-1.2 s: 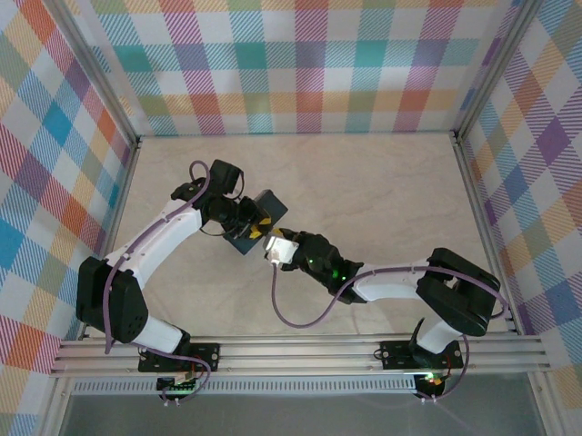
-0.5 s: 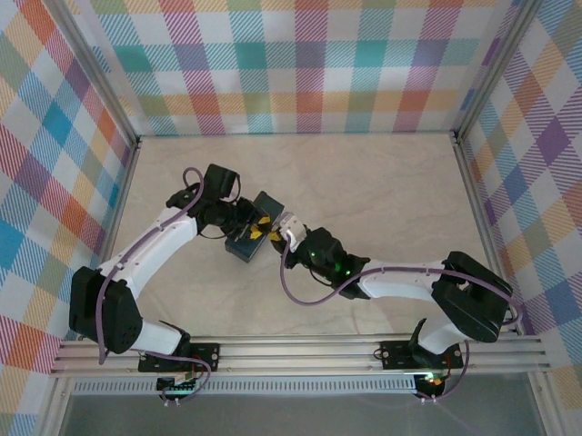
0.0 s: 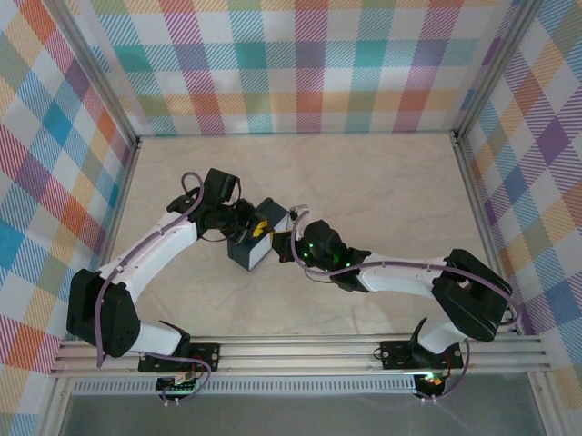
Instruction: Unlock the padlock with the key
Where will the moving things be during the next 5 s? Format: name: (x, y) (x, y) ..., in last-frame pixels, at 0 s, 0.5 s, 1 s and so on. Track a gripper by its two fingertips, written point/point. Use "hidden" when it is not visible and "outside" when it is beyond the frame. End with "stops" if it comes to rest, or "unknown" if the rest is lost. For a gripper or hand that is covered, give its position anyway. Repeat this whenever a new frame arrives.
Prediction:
blue Starry Night tin box: (258, 233) (256, 225) (267, 231) (267, 231) (267, 231) (269, 229) (271, 226) (272, 223) (271, 219) (269, 215) (259, 213)
small black padlock: (268, 231) (275, 227) (297, 237) (300, 246) (298, 244) (298, 243) (301, 241) (302, 234) (300, 225) (297, 216) (290, 215)
small silver key: (273, 238) (278, 239) hidden (306, 259) (307, 260) (307, 259) (305, 255) (304, 251) (303, 244) (302, 237) (292, 226)
robot's left gripper: (264, 228)/(265, 226) (254, 228)/(260, 218) (236, 225)/(246, 216) (238, 232)/(251, 225) (240, 233)/(254, 226) (243, 231)/(257, 224) (244, 230)/(257, 223) (247, 230)/(259, 222) (247, 230)/(260, 222) (246, 229)/(258, 221) (229, 233)/(243, 226)
robot's right gripper: (273, 234)/(273, 234) (281, 233)/(281, 233) (300, 238)/(304, 238) (309, 246)/(322, 244) (299, 250)/(312, 245) (299, 249)/(312, 244) (302, 245)/(310, 244) (298, 236)/(305, 238) (299, 229)/(305, 232) (298, 219)/(303, 221) (288, 214)/(293, 215)

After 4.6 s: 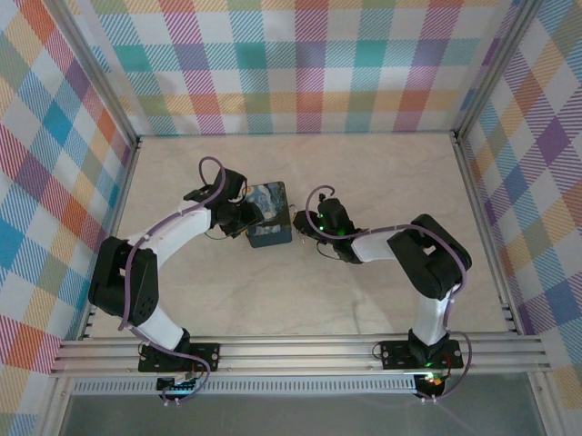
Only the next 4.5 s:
blue Starry Night tin box: (268, 214) (260, 216) (265, 227) (265, 229) (267, 229) (269, 230) stops
small black padlock: (296, 214) (291, 218) (292, 228) (296, 234) (300, 233) hidden hidden hidden hidden (347, 224)
small silver key: (302, 235) (293, 230) (297, 244) (300, 249) (301, 251) hidden hidden hidden hidden (345, 236)
robot's left gripper: (245, 229)/(258, 221) (225, 234)/(239, 227) (222, 219)/(239, 213) (237, 220)/(257, 218) (245, 221)/(262, 220) (248, 220)/(264, 219) (244, 222)/(265, 219) (227, 219)/(249, 214) (190, 226)/(222, 219) (175, 225)/(206, 220)
robot's right gripper: (297, 216)/(302, 219) (290, 221)/(295, 222) (293, 230)/(297, 232) (297, 238)/(302, 240) (300, 235)/(305, 237) (301, 227)/(306, 229) (329, 219)/(337, 223) (323, 227)/(350, 231) (326, 229)/(355, 222) (385, 223)/(415, 224)

